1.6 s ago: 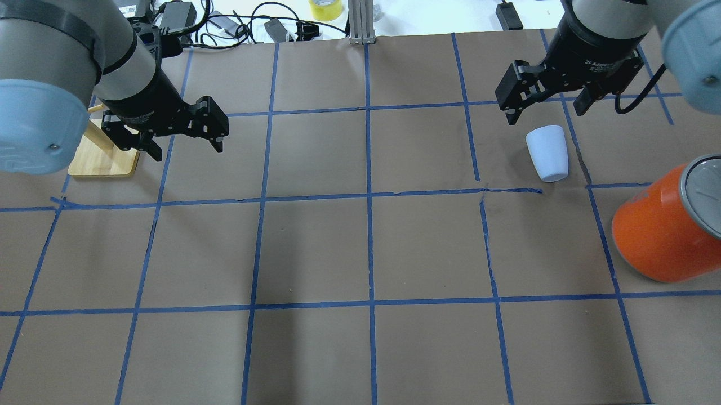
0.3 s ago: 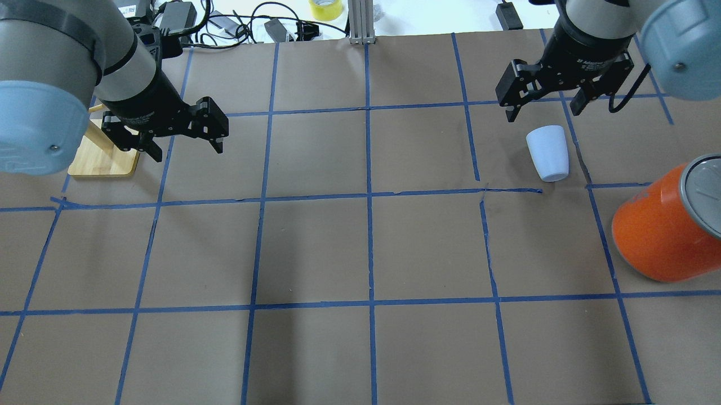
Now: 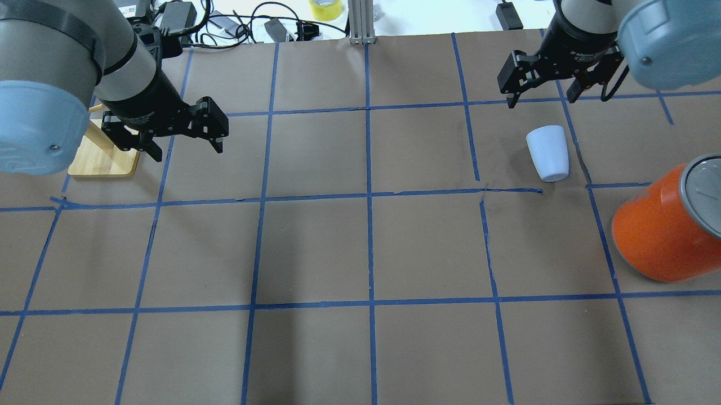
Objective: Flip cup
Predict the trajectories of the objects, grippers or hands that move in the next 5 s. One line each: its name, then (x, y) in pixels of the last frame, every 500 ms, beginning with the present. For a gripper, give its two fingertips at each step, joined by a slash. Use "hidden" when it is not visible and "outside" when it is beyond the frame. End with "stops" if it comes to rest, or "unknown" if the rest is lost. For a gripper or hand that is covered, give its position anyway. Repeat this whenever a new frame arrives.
pale blue cup: (548, 153) (548, 153) (548, 153) (548, 153) (548, 153) (548, 153) (549, 151) (551, 148) (492, 135) (413, 153) (370, 169)
robot's right gripper: (512, 103)/(567, 99) (524, 100)/(571, 97) (529, 118)/(571, 113) (532, 129)/(571, 123) (527, 138)/(566, 133) (525, 143)/(563, 138) (524, 147)/(561, 142) (528, 141)/(560, 137) (465, 127)/(496, 113) (377, 151)/(399, 127) (342, 180)/(353, 150)

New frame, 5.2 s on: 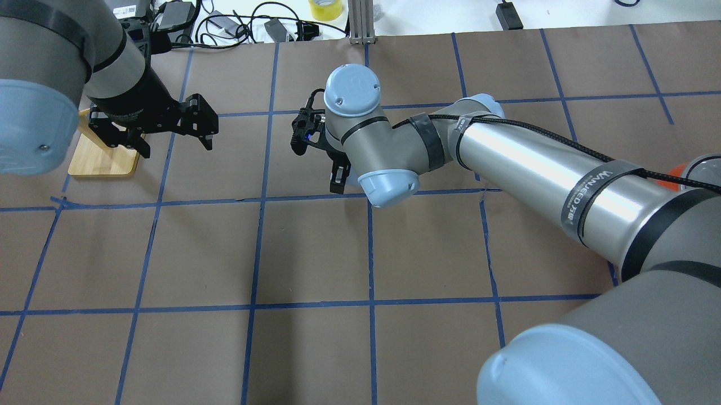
pale blue cup: (358, 173) (345, 175) (340, 175) (340, 175) (340, 175) (341, 171) (341, 174) (340, 175) (340, 175) (334, 173) (327, 169)
robot's left gripper: (150, 153)/(207, 145) (144, 151)/(201, 144) (138, 152)/(196, 145) (137, 158)/(195, 152) (137, 164)/(196, 158) (142, 162)/(199, 156) (195, 144)/(242, 134) (259, 136)/(294, 121) (296, 150)/(329, 136) (312, 163)/(342, 150) (330, 170)/(346, 162)
robot's right gripper: (339, 185)/(346, 154) (330, 194)/(332, 162) (332, 197)/(333, 166) (332, 198)/(334, 165) (330, 192)/(339, 155) (368, 165)/(383, 128) (455, 144)/(486, 110) (500, 141)/(548, 109) (507, 129)/(567, 108) (515, 118)/(581, 109) (526, 113)/(593, 108)

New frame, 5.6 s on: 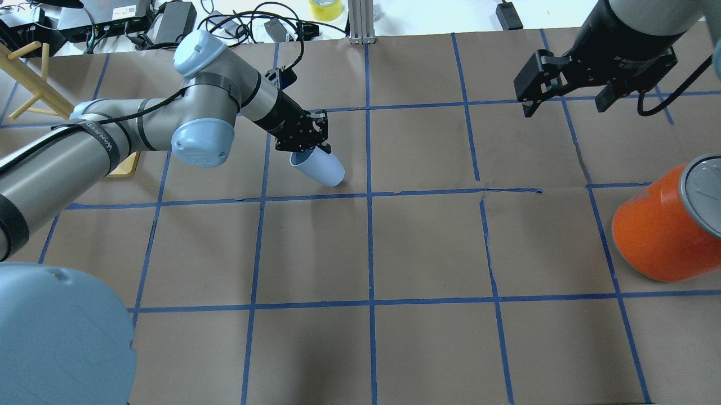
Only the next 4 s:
pale blue cup: (318, 165) (262, 136) (206, 113) (208, 120) (210, 127) stops
robot's left gripper: (318, 145)/(320, 144) (275, 121)/(277, 120) (219, 104)/(221, 104) (217, 115)/(219, 115) (213, 118)/(228, 119) (182, 105)/(224, 107) (137, 104)/(192, 104) (131, 121)/(190, 118) (134, 141)/(194, 138)

